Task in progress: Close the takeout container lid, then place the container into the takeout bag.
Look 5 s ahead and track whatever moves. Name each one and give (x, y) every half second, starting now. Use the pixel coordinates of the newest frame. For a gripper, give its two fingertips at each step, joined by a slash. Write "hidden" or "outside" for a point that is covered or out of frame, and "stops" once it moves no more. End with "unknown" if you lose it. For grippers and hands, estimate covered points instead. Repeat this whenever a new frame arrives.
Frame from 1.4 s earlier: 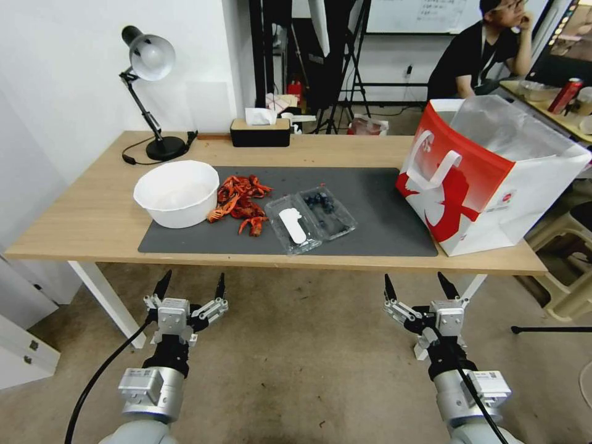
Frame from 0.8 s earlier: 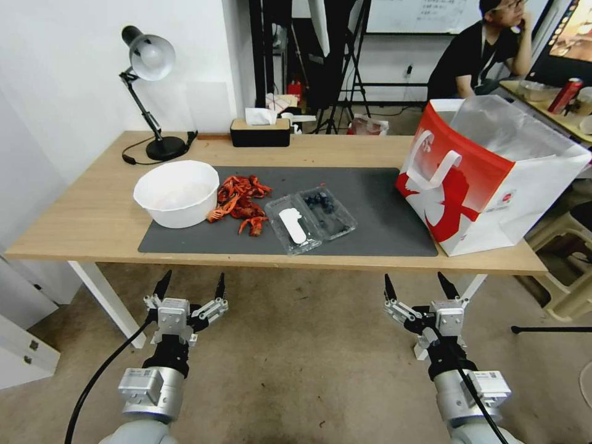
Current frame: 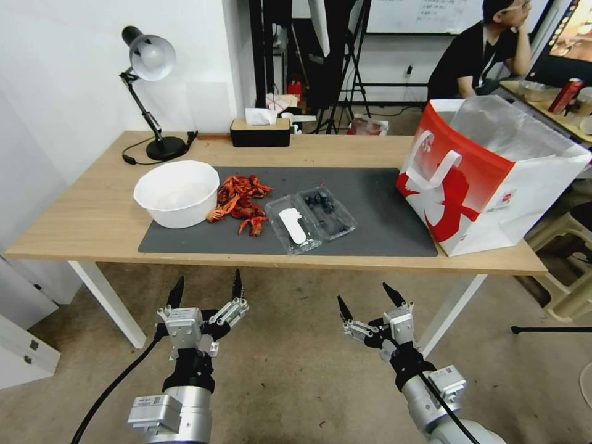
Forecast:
clear plastic blueberry container: (311, 218) (311, 218) (311, 218) (311, 218) (311, 218) (311, 218) (311, 218) (311, 218) (317, 220) (325, 221) (338, 221)
robot's left gripper: (185, 278)/(238, 272) (191, 277)/(243, 271) (190, 275)/(242, 270) (193, 280)/(243, 276) (202, 284)/(250, 282) stops
robot's right gripper: (382, 285)/(339, 298) (387, 281)/(343, 294) (388, 280)/(344, 293) (379, 241)/(339, 256) (392, 203)/(354, 212) (376, 210)/(342, 218) (372, 202)/(339, 213) (372, 204)/(339, 215) (381, 209)/(347, 219) (394, 218)/(358, 227) (397, 227)/(361, 236)

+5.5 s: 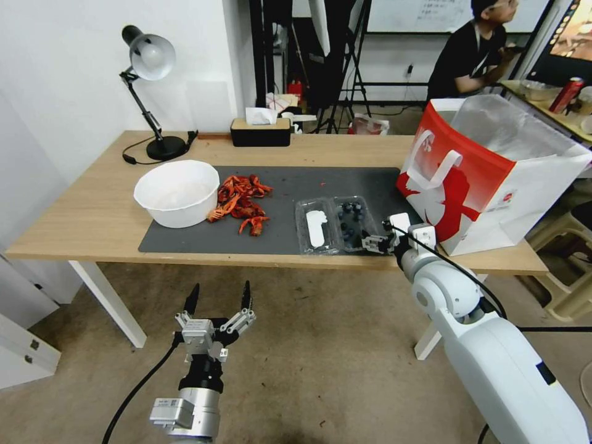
robot's left gripper: (201, 285)/(248, 283) (199, 286)/(246, 283) (202, 289)/(249, 285) (208, 292)/(254, 290) (215, 293)/(259, 288) (266, 275)/(291, 253) (323, 266)/(349, 249) (331, 264)/(358, 255) (339, 257)/(365, 246) (338, 258)/(364, 246) (333, 261)/(359, 246)
robot's right gripper: (401, 224)/(364, 231) (393, 195)/(355, 200) (411, 220)/(372, 234) (429, 272)/(389, 284) (426, 286)/(387, 295) (429, 289)/(388, 300) (431, 295)/(390, 305) (426, 299)/(386, 309) (422, 303)/(382, 313) stops

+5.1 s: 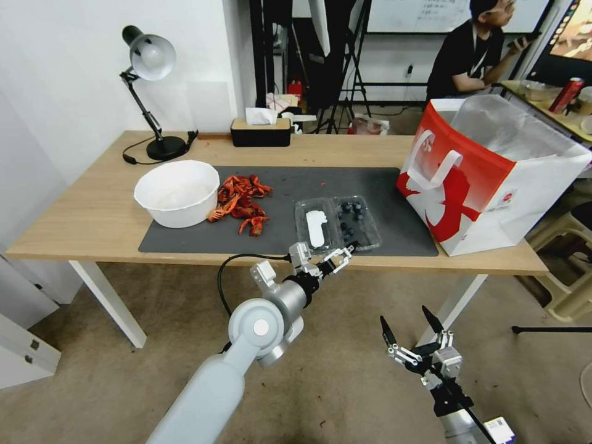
clear plastic blueberry container: (338, 226) (338, 226) (338, 224) (337, 222) (336, 220) (336, 218) (340, 215) (343, 214) (347, 214) (352, 214) (356, 213)
robot's left gripper: (332, 260)/(358, 244) (335, 258)/(360, 240) (334, 255)/(359, 236) (334, 254)/(357, 234) (333, 251)/(356, 229) (332, 244)/(353, 222) (331, 236)/(353, 216) (329, 227)/(351, 210) (331, 217)/(353, 201) (338, 214)/(359, 199) (348, 211)/(371, 199)
robot's right gripper: (422, 307)/(382, 318) (420, 310)/(380, 321) (419, 310)/(379, 322) (419, 312)/(379, 324) (418, 315)/(379, 326) stops

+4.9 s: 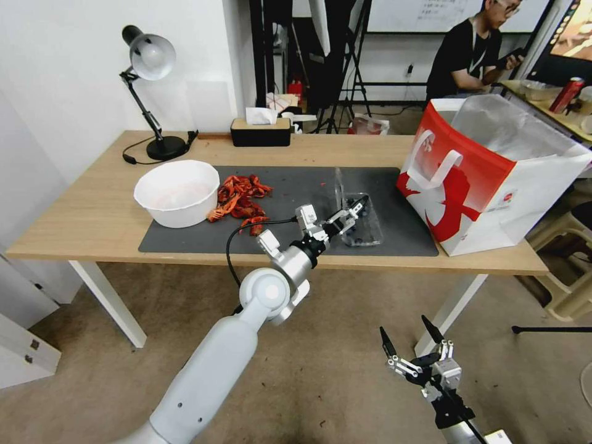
robot's left gripper: (346, 211)/(368, 198) (362, 206)/(386, 195) (368, 206)/(393, 194) (371, 208)/(389, 199) (369, 214)/(374, 212) (360, 220)/(360, 220) (354, 220)/(354, 220) (355, 219)/(355, 219) (373, 222)/(373, 222) (368, 220)/(368, 220) (362, 220)/(362, 220)
robot's right gripper: (421, 317)/(382, 329) (422, 317)/(382, 328) (422, 318)/(382, 330) (421, 319)/(381, 330) (420, 318)/(380, 330) (426, 291)/(386, 300) (428, 229)/(406, 216) (421, 211)/(397, 193) (420, 217)/(392, 201) (410, 215)/(385, 198) (386, 209)/(367, 195)

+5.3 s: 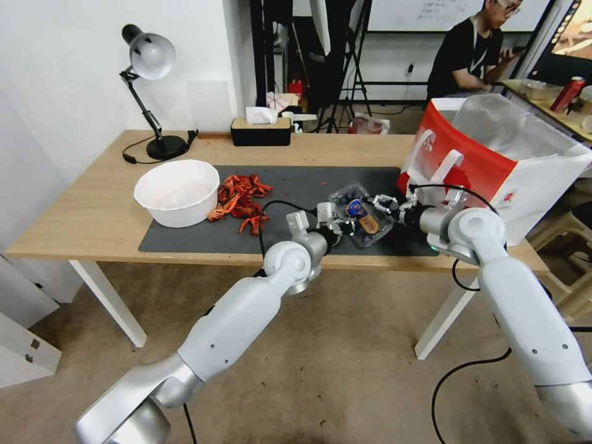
clear plastic blueberry container: (362, 215) (362, 218) (360, 200) (393, 128) (511, 69) (497, 126) hidden hidden hidden hidden hidden
robot's left gripper: (360, 218)/(360, 218) (352, 210)/(353, 210) (286, 202)/(293, 201) (233, 248)/(261, 249) (220, 268)/(259, 272) (224, 272)/(263, 276) (217, 270)/(257, 274) (209, 272)/(249, 275) (204, 279)/(245, 282) (201, 282)/(242, 285) (200, 285)/(241, 286)
robot's right gripper: (376, 209)/(365, 199) (368, 211)/(367, 211) (364, 197)/(364, 197) (385, 113)/(385, 113) (560, 52)/(559, 52) (521, 118)/(509, 115) (521, 94)/(486, 88) (447, 153)/(403, 163) (454, 234)/(408, 241) (455, 278)/(410, 279) (448, 285)/(406, 285)

